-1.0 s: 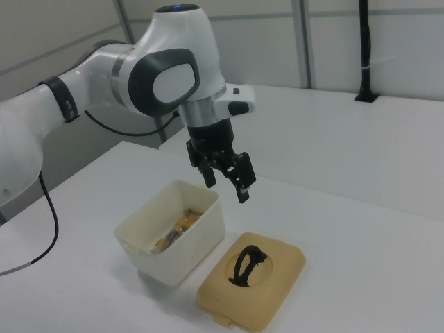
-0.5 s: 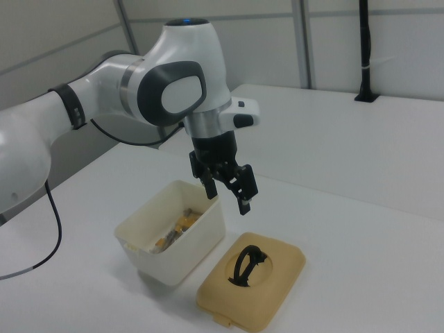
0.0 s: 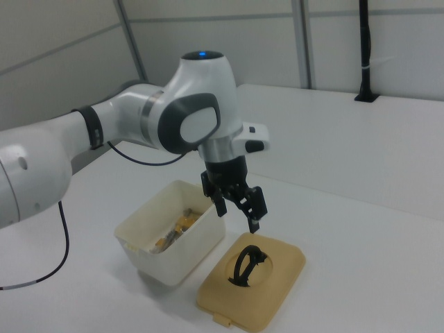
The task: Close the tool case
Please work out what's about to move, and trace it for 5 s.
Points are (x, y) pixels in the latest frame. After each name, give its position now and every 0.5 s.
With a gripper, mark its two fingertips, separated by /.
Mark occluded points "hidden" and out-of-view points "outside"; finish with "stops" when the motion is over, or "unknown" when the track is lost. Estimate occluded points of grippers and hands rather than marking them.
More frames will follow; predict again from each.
tan lid with black handle: (250, 280) (250, 280) (250, 280) (251, 279) (251, 278) (252, 277) (256, 270) (249, 251) (233, 228) (213, 220) (194, 216)
gripper: (255, 230)/(225, 216) (265, 244)/(235, 230) (255, 253)/(226, 241) (260, 264)/(232, 253) (249, 267)/(233, 261) (246, 259)/(243, 258) (250, 252)/(247, 251) (248, 235)/(246, 234) (227, 209)/(224, 208) (204, 201)/(202, 200) (187, 200)/(185, 199)

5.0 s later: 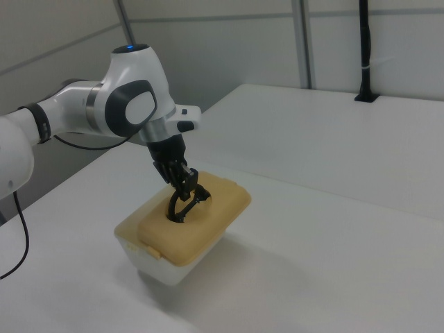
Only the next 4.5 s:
tan lid with black handle: (195, 216) (180, 217) (165, 219) (164, 208) (162, 212) (163, 212) (166, 211) stops
gripper: (188, 200)/(186, 199) (169, 198)/(167, 197) (159, 204)/(157, 203) (156, 193)/(154, 193) (153, 197)/(151, 196) (153, 198)/(151, 197) (161, 194)/(159, 193) (167, 199)/(157, 194) (170, 194)/(149, 184) (164, 190)/(141, 180)

